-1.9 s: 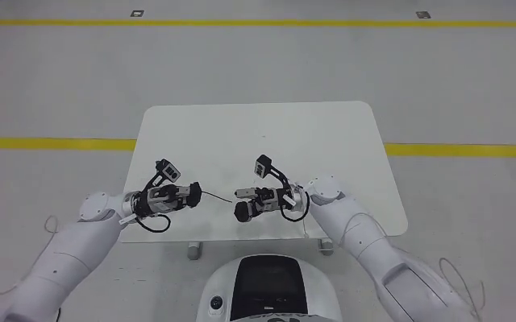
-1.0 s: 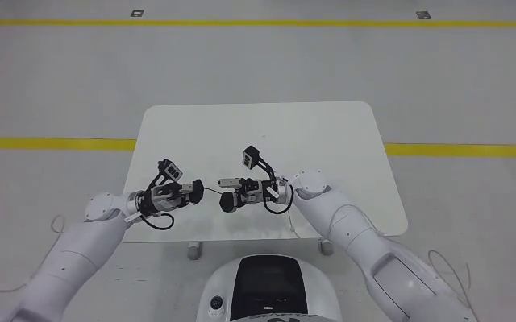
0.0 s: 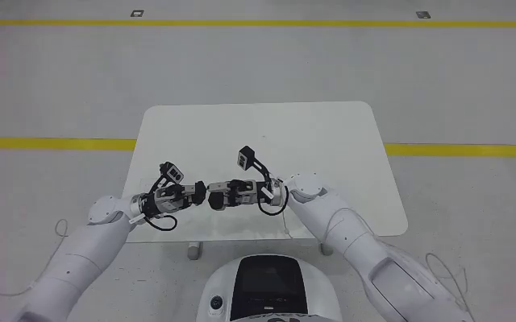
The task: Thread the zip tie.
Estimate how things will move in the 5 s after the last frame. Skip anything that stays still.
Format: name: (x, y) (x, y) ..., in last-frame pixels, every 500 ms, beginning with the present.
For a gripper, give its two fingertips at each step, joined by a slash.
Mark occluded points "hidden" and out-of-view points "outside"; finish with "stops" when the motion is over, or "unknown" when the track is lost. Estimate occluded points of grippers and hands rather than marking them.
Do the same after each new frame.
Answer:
robot's left gripper: (207, 189)/(206, 188) (208, 190)/(208, 189) (210, 192)/(209, 192) (210, 193)/(210, 192) (211, 194)/(210, 193) (210, 193)/(210, 193) (213, 198)/(206, 188) (213, 200)/(202, 185) (212, 196)/(207, 190) stops

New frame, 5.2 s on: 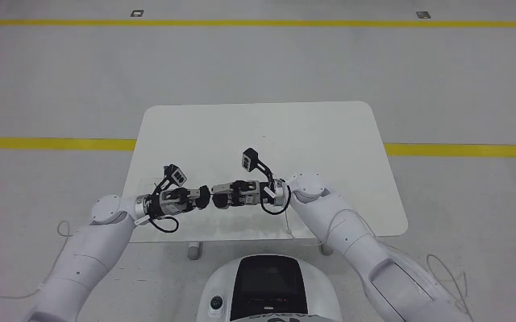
robot's left gripper: (211, 194)/(211, 193) (212, 195)/(212, 194) (212, 195)/(212, 195) (212, 195)/(212, 195) (215, 201)/(204, 185) (203, 196)/(178, 170) (178, 175)/(158, 147) (168, 172)/(155, 146) (155, 173)/(162, 152) (155, 173)/(162, 152) (140, 177)/(161, 153)
robot's right gripper: (212, 188)/(213, 199) (211, 194)/(211, 195) (211, 195)/(211, 195) (211, 195)/(211, 195) (212, 194)/(212, 195) (212, 196)/(212, 196) (214, 199)/(214, 199) stops

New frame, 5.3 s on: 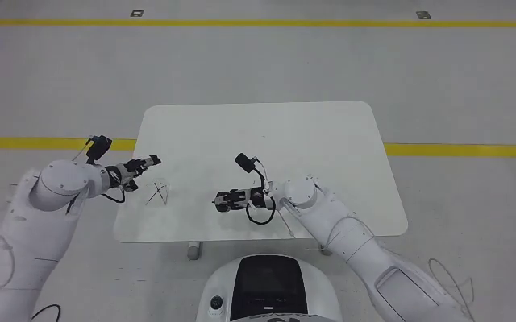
robot's left gripper: (131, 182)/(159, 158) (120, 190)/(155, 171) (123, 193)/(162, 178) (117, 193)/(159, 182) (116, 191)/(160, 182) (118, 194)/(161, 184) (126, 198)/(167, 186) (142, 193)/(152, 190) (152, 193)/(157, 191) (157, 193)/(159, 193) (153, 196)/(166, 192)

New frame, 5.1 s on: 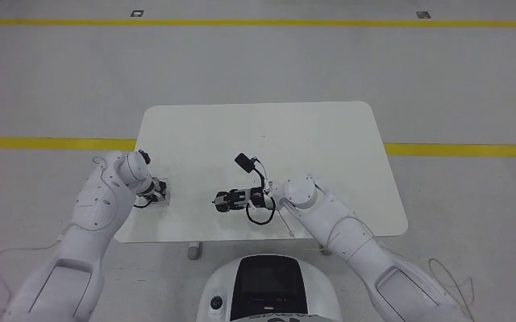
black zip tie: (228, 201) (228, 201) (228, 201) (228, 201) (228, 201) (216, 201) (214, 198) (219, 195) stops
black zip tie: (162, 193) (157, 192) (152, 191) (149, 189) (149, 189) (156, 161) (160, 163) (169, 160) (177, 160) stops
robot's left gripper: (154, 196)/(165, 192) (158, 192)/(158, 192) (153, 192)/(153, 192) (148, 188)/(148, 188) (148, 188)/(148, 187) (156, 160)/(156, 159) (159, 162)/(159, 162) (170, 159)/(170, 159) (183, 164)/(183, 164) (177, 147)/(177, 147) (173, 142)/(173, 142)
robot's right gripper: (213, 202)/(213, 202) (213, 202)/(213, 202) (213, 202)/(213, 202) (213, 202)/(213, 202) (213, 202)/(213, 202) (202, 201)/(202, 201) (199, 198)/(200, 198) (205, 193)/(205, 193) stops

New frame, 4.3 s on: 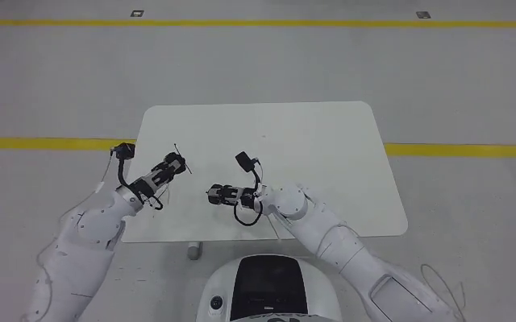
black zip tie: (182, 159) (180, 158) (177, 156) (182, 164) (185, 179) (188, 186) (194, 188) (196, 185) (198, 187) stops
robot's left gripper: (183, 158)/(183, 158) (168, 142)/(168, 142) (177, 154)/(177, 154) (182, 163)/(183, 163) (185, 177)/(185, 177) (187, 185)/(187, 185) (193, 186)/(193, 186) (195, 183)/(195, 184) stops

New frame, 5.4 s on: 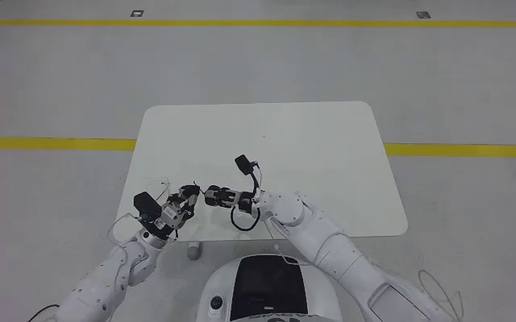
black zip tie: (200, 189) (201, 189) (199, 188) (201, 189) (202, 190) (203, 190) (203, 190) (205, 189) (208, 183) (210, 180) (207, 178)
robot's left gripper: (198, 186)/(199, 186) (199, 186)/(200, 186) (198, 184)/(198, 184) (199, 185)/(199, 185) (201, 187)/(201, 187) (202, 188)/(203, 188) (194, 181)/(207, 193) (174, 174)/(209, 202) (164, 174)/(202, 203) (167, 175)/(205, 207) (166, 182)/(204, 215)

